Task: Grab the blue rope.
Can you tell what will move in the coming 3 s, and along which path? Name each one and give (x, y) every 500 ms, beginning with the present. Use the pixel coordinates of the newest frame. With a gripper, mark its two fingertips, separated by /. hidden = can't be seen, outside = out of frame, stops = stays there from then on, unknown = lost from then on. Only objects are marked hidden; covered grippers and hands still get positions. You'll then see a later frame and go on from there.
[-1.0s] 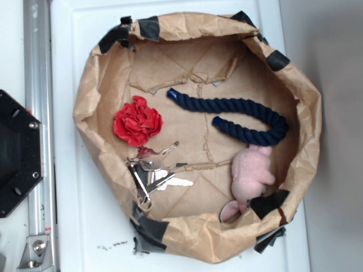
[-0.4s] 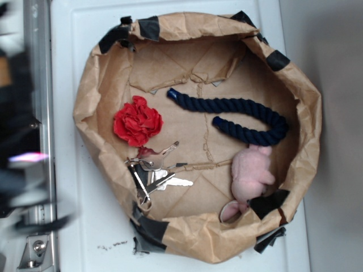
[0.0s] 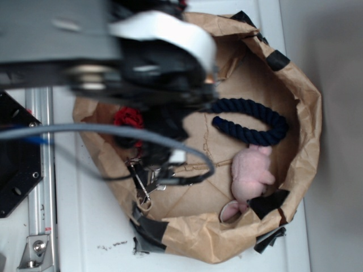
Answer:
blue rope: (237, 116) (238, 117) (245, 118) (252, 118) (259, 119) (213, 111) (181, 88)
black robot gripper: (162, 131)/(166, 82) (206, 130)/(211, 89) (220, 135)/(226, 98) (230, 132)/(234, 103) (239, 129)/(242, 108) (196, 120)/(200, 103) (175, 100)/(177, 81)

